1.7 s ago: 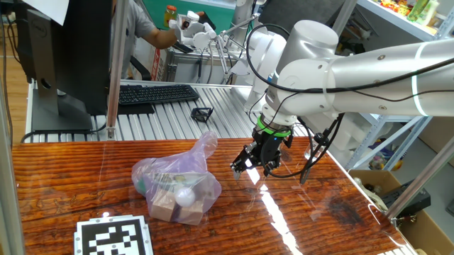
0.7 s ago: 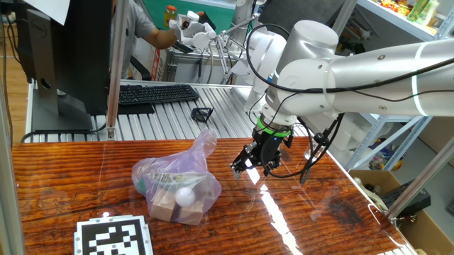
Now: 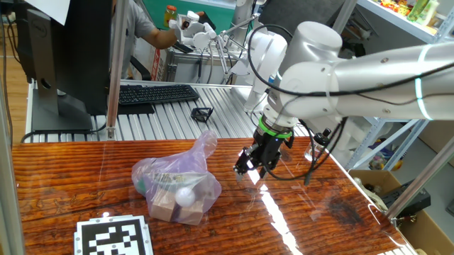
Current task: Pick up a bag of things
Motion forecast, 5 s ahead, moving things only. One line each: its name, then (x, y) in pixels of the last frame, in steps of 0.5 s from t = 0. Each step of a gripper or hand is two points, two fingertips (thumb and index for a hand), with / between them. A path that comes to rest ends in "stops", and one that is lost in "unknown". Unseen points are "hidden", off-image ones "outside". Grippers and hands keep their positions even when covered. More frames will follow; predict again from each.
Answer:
gripper: (236, 182)/(258, 179) (241, 183)/(251, 181) (247, 183)/(247, 183) stops

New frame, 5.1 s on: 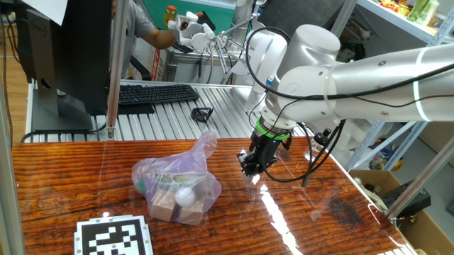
human hand on the left: outside outside outside outside outside (144, 52)/(154, 63) (161, 33)/(177, 47) (161, 30)/(177, 44) stops
human hand on the right: (184, 25)/(202, 13) (183, 25)/(201, 14) (183, 25)/(200, 14) (181, 25)/(198, 13) (177, 22)/(195, 11) (175, 21)/(192, 9) (172, 18)/(191, 8) (171, 18)/(189, 7) stops
gripper: (244, 183)/(244, 183) (242, 184)/(242, 184) (240, 183)/(240, 183) (236, 179)/(236, 179) (232, 175)/(232, 175) (224, 169)/(224, 169) (218, 163)/(218, 163) (214, 160)/(214, 160) (212, 160)/(212, 160) (209, 160)/(209, 160) (206, 161)/(211, 161)

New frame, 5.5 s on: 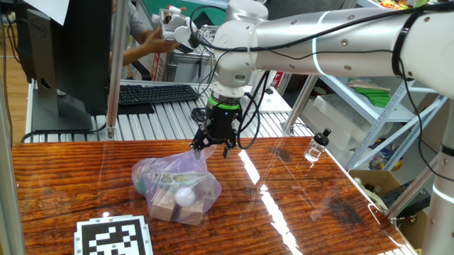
human hand on the left: (160, 28)/(177, 42) (159, 28)/(177, 43) (159, 29)/(177, 43) (159, 30)/(176, 44) (159, 31)/(176, 45) (160, 34)/(177, 47) (161, 36)/(178, 49) (162, 38)/(179, 52) (162, 40)/(179, 54) stops
human hand on the right: (167, 19)/(186, 8) (167, 20)/(186, 9) (167, 20)/(186, 10) (167, 21)/(186, 11) (167, 23)/(186, 12) (168, 25)/(187, 14) (168, 27)/(187, 17) (169, 29)/(187, 20) (169, 31)/(187, 22) stops
gripper: (196, 161)/(219, 160) (192, 160)/(221, 159) (193, 161)/(222, 160) (192, 163)/(222, 162) (193, 166)/(222, 165) (194, 168)/(222, 167) (195, 172)/(223, 171) (196, 177)/(224, 177) (197, 181)/(225, 181) (197, 184)/(225, 184) (197, 187)/(225, 186)

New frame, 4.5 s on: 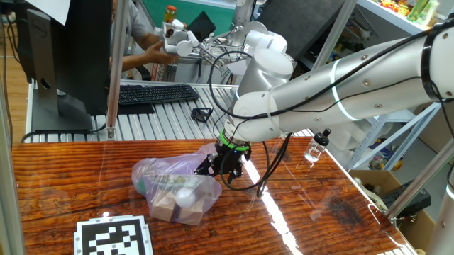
purple plastic bag of items: (179, 185) (179, 186) (179, 186) (178, 186) (177, 185) (176, 184) (175, 183) (174, 181) (173, 179) (172, 176) (171, 173)
human hand on the left: (162, 41)/(179, 55) (162, 43)/(178, 57) (162, 43)/(178, 58) (158, 46)/(175, 62) (147, 55)/(160, 67) (135, 64)/(144, 72) (126, 71)/(132, 76) stops
human hand on the right: (170, 32)/(187, 24) (170, 33)/(186, 25) (170, 33)/(186, 26) (170, 33)/(184, 26) (169, 31)/(184, 24) (168, 29)/(183, 22) (167, 28)/(183, 20) (167, 24)/(182, 15) (167, 21)/(181, 12) (166, 19)/(181, 9) (166, 16)/(181, 7)
gripper: (197, 184)/(225, 184) (197, 187)/(225, 186) (201, 188)/(220, 188) (208, 189)/(211, 189) (210, 189)/(210, 189) (208, 186)/(208, 186) (206, 179)/(206, 179) (206, 171)/(206, 171) (205, 168)/(205, 168) (205, 164)/(205, 164) (207, 160)/(207, 160)

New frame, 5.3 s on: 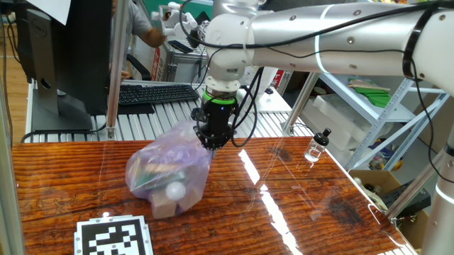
purple plastic bag of items: (171, 171) (171, 168) (170, 167) (171, 166) (171, 169) (175, 171) (177, 171) (180, 172) (181, 176) (184, 183) (187, 187)
human hand on the left: (126, 71)/(132, 76) (126, 71)/(132, 76) (126, 71)/(132, 76) (126, 71)/(132, 76) (126, 71)/(132, 76) (126, 71)/(132, 76) (126, 71)/(132, 76) (126, 71)/(132, 76) (126, 71)/(132, 76) (127, 69)/(132, 75) (135, 60)/(142, 67)
human hand on the right: (167, 15)/(182, 6) (168, 12)/(183, 3) (169, 11)/(184, 2) (170, 9)/(185, 2) (171, 8)/(186, 1) (172, 8)/(187, 1) (173, 7)/(188, 1) (174, 6)/(188, 1) (172, 7)/(187, 2) (170, 10)/(185, 3) (167, 13)/(183, 4)
gripper: (209, 158)/(209, 158) (212, 155)/(212, 155) (214, 153)/(214, 153) (217, 150)/(217, 150) (221, 149)/(221, 149) (222, 147)/(222, 147) (224, 146)/(224, 146) (227, 142)/(227, 142) (224, 144)/(224, 144) (216, 148)/(218, 148) (212, 156)/(214, 156)

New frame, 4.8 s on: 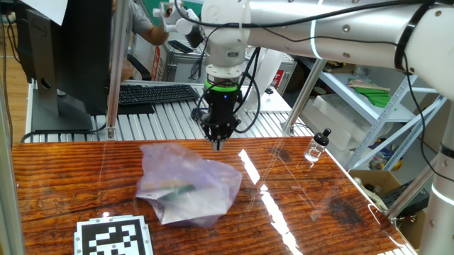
human hand on the left: (128, 65)/(133, 72) (145, 51)/(156, 60) (147, 50)/(159, 60) (147, 53)/(158, 63) (146, 55)/(158, 65) (145, 56)/(156, 66) (144, 56)/(155, 67) (143, 57)/(155, 67) (145, 52)/(158, 65) (152, 41)/(165, 59) (152, 40)/(166, 58)
human hand on the right: (168, 12)/(183, 4) (166, 14)/(182, 6) (165, 16)/(182, 7) (164, 18)/(181, 11) (163, 22)/(180, 15) (162, 26)/(180, 19) (162, 29)/(180, 22) (163, 30)/(180, 24) stops
gripper: (212, 152)/(217, 151) (208, 160)/(212, 160) (199, 164)/(215, 164) (188, 165)/(221, 166) (185, 170)/(217, 174) (183, 180)/(216, 184) (184, 189)/(218, 193) (185, 194)/(218, 196) (185, 198)/(219, 200) (187, 202)/(220, 203) (188, 203)/(219, 206)

